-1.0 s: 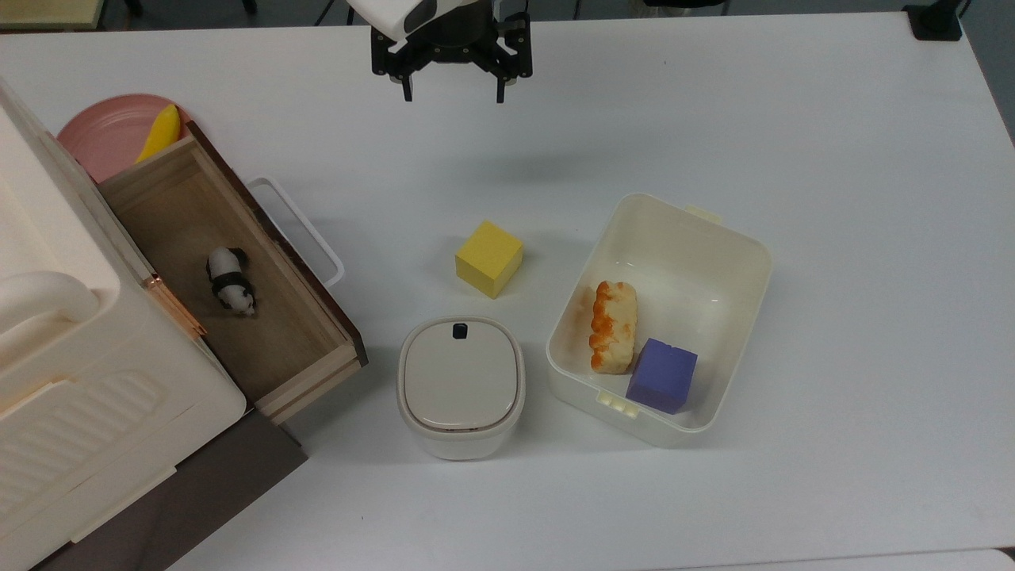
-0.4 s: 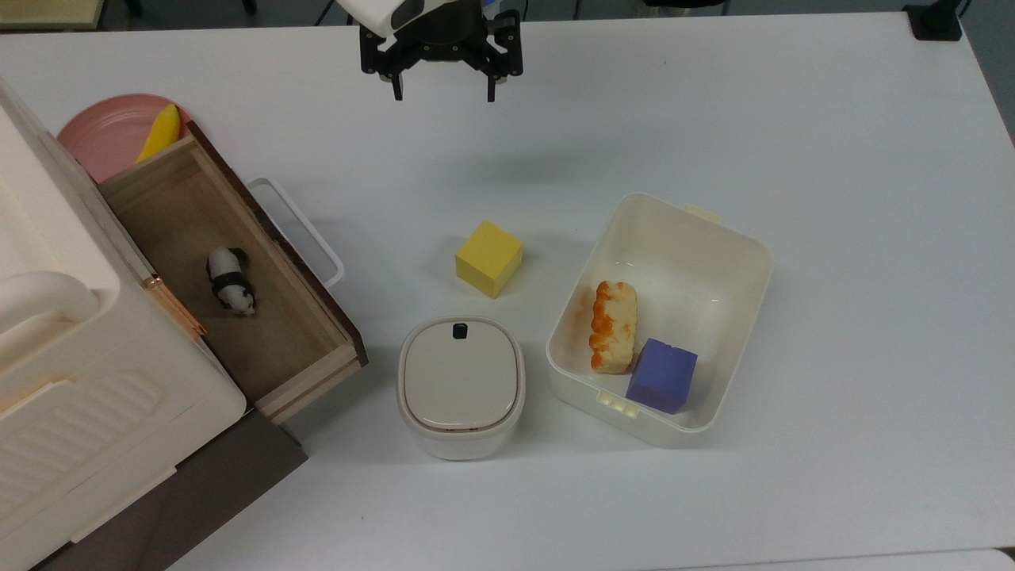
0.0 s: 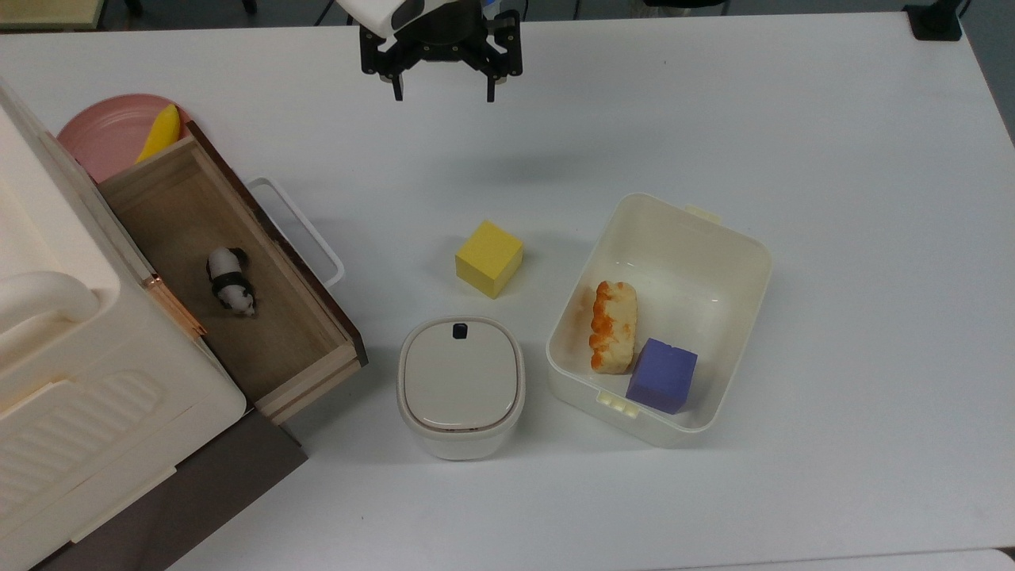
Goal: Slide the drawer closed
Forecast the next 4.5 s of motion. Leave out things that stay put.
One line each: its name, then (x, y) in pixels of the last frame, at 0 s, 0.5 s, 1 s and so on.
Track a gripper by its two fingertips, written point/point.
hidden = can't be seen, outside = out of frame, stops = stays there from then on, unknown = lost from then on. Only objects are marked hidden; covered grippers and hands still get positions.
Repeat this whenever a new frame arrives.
wooden drawer with white handle: (209, 285) (209, 285) (209, 285) (209, 285) (209, 285) (188, 298) (132, 331) (109, 346) stops
gripper: (405, 95)/(488, 95) (415, 102)/(475, 99) (438, 104)/(452, 103) (437, 119)/(444, 120) (396, 178)/(398, 179) (332, 239)/(334, 241) (250, 283)/(251, 285) (225, 294)/(226, 296) (320, 210)/(334, 216) (399, 118)/(467, 113)

